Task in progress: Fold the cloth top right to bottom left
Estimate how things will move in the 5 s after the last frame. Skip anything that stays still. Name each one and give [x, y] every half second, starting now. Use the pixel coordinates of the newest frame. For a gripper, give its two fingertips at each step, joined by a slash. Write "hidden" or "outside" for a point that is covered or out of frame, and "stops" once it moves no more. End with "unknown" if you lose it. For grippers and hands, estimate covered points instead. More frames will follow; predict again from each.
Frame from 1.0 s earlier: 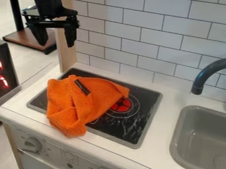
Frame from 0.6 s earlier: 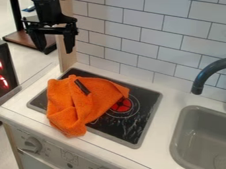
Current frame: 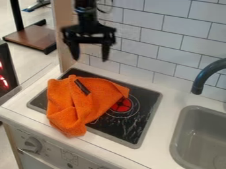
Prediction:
orange cloth: [80, 102] [80, 102] [80, 102] [81, 102] [82, 101] [85, 100] [98, 97] [97, 93] [90, 101] [85, 106] [85, 105]
black robot gripper: [76, 60]/[105, 61] [100, 75]/[127, 76] [113, 88]/[136, 90] [118, 96]/[133, 97] [122, 99]/[127, 99] [126, 95]/[130, 95] [133, 71]/[138, 72] [114, 53]/[120, 53] [83, 68]/[90, 68] [61, 89]/[68, 90] [47, 103]/[54, 104]

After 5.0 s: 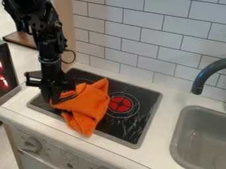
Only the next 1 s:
black robot gripper: [47, 103]/[54, 104] [41, 98]/[61, 100] [43, 75]/[70, 76]

